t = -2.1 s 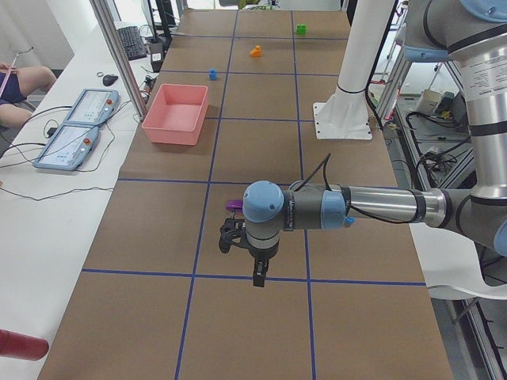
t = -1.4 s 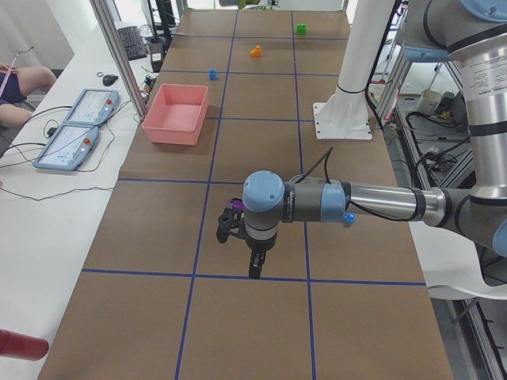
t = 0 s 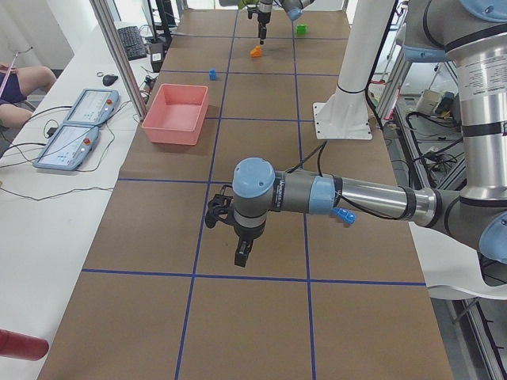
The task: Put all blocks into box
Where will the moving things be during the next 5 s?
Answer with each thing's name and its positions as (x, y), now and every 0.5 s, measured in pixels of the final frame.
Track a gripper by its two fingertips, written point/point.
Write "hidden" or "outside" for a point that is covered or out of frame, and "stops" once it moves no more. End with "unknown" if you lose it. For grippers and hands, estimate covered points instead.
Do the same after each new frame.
orange block: (256, 52) (256, 52) (254, 52) (247, 50) (241, 48) (227, 52) (204, 64) (183, 75) (185, 82) (187, 90) (188, 101)
robot's right gripper: (261, 44)/(260, 37) (259, 51)/(257, 44) (257, 53)/(256, 48) (256, 51)/(255, 48) (248, 46)/(247, 44) (229, 48)/(230, 46) (200, 59)/(202, 56) (182, 76)/(184, 72) (185, 85)/(186, 81) stops

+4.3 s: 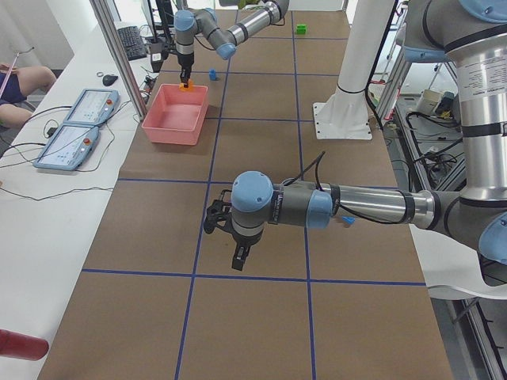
orange block: (186, 86) (188, 97) (189, 107) (189, 110) (189, 110) (189, 110) (189, 110) (189, 110) (189, 110) (189, 110) hidden
purple block: (238, 207) (238, 207) (238, 207) hidden hidden hidden (238, 207) (238, 207) (238, 204) (230, 190) (211, 158)
robot's left gripper: (240, 264)/(249, 236) (240, 264)/(249, 237) (238, 263)/(249, 236) (235, 257)/(247, 231) (235, 240)/(247, 217) (236, 219)/(245, 199) (236, 208)/(243, 190) (237, 213)/(244, 196) (240, 210)/(243, 203) (236, 196)/(239, 190) (220, 162)/(222, 156)
robot's right gripper: (186, 87)/(188, 83) (187, 87)/(188, 83) (184, 86)/(187, 75) (188, 74)/(190, 64) (208, 59)/(210, 49) (233, 46)/(232, 37) (247, 41)/(243, 32) stops

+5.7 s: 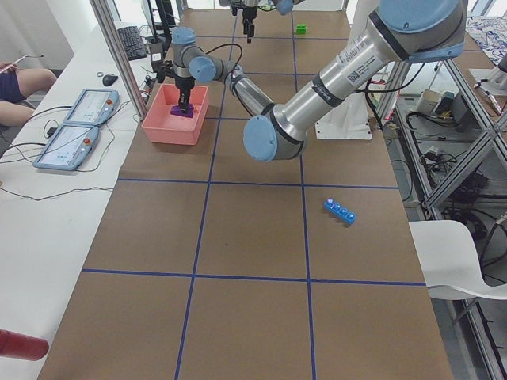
purple block: (182, 112) (175, 111) (170, 113) (173, 123) hidden hidden hidden hidden hidden hidden hidden
robot's left gripper: (185, 114)/(186, 108) (170, 109)/(172, 105) (172, 114)/(174, 110) (175, 125)/(177, 121) (178, 128)/(181, 123) (177, 133)/(184, 120) (181, 160)/(191, 145) (193, 174)/(204, 159) stops
robot's right gripper: (249, 43)/(245, 34) (248, 43)/(245, 34) (248, 43)/(245, 34) (248, 43)/(245, 35) (248, 43)/(245, 35) (242, 48)/(239, 40) (226, 61)/(223, 52) (214, 71)/(213, 62) (212, 76)/(212, 68) (212, 77)/(212, 70) (210, 76)/(210, 73)

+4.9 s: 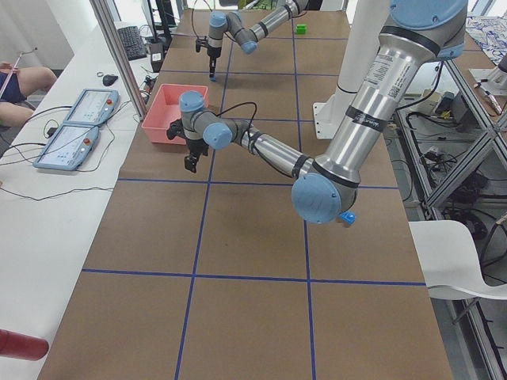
small blue block: (212, 75) (204, 78) (195, 81) (188, 84) hidden hidden (196, 108) stops
robot's left gripper: (194, 172)/(205, 157) (194, 171)/(205, 156) (195, 171)/(205, 156) (195, 171)/(205, 155) (195, 171)/(205, 155) (196, 173)/(207, 158) (217, 193)/(226, 176) (250, 194)/(260, 177) (284, 200)/(295, 185) (307, 208)/(319, 195) (323, 208)/(336, 196)
robot's right gripper: (211, 77)/(211, 72) (201, 71)/(201, 68) (187, 70)/(188, 67) (187, 86)/(188, 82) (189, 89)/(191, 84) (190, 85)/(195, 74) (204, 71)/(208, 61) (229, 53)/(231, 44) (254, 39)/(254, 30) (270, 32)/(269, 24) (275, 30)/(273, 22)

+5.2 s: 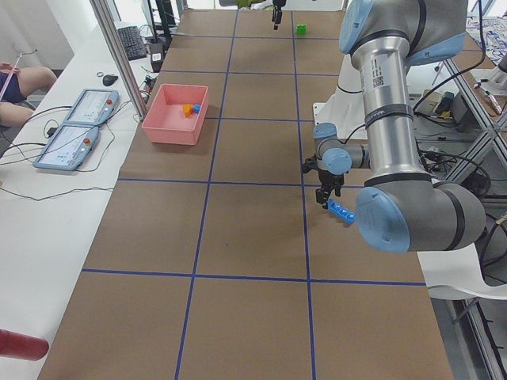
long blue block: (339, 211) (339, 211) (338, 207) (338, 203) (321, 183) (292, 150) (258, 125) (224, 101) (199, 97) (185, 102) (183, 117)
robot's left gripper: (325, 208)/(337, 197) (328, 211)/(340, 200) (329, 211)/(339, 202) (331, 206)/(335, 201) (318, 183)/(322, 178) (287, 149)/(289, 144) (256, 121)/(257, 116) (219, 99)/(221, 95) (188, 88)/(189, 84) (178, 101)/(178, 97) (176, 106)/(176, 103)

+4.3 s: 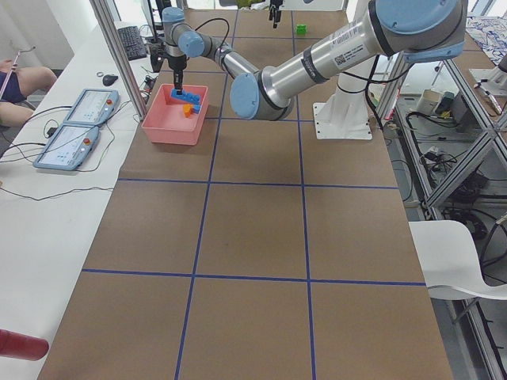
long blue block: (185, 97) (184, 111) (182, 126) (181, 130) stops
green block: (301, 29) (301, 29) (301, 29) (301, 29) (301, 29) (301, 30) (301, 30) (301, 31) (298, 31) (294, 30) (279, 30)
robot's left gripper: (180, 95)/(181, 92) (176, 106)/(176, 102) (176, 106)/(177, 98) (184, 111)/(189, 98) (195, 158)/(207, 145) (200, 182)/(216, 168) (204, 189)/(220, 175) (206, 194)/(222, 180) (205, 194)/(222, 180) (203, 206)/(219, 190) (198, 237)/(212, 216)
robot's right gripper: (274, 28)/(271, 20) (277, 24)/(273, 17) (281, 25)/(277, 18) (290, 23)/(287, 16) (298, 24)/(295, 17) (299, 26)/(296, 19) (301, 31)/(298, 24) (302, 30)/(299, 23) (301, 30)/(300, 28) (296, 31)/(295, 28) (285, 32)/(284, 30)

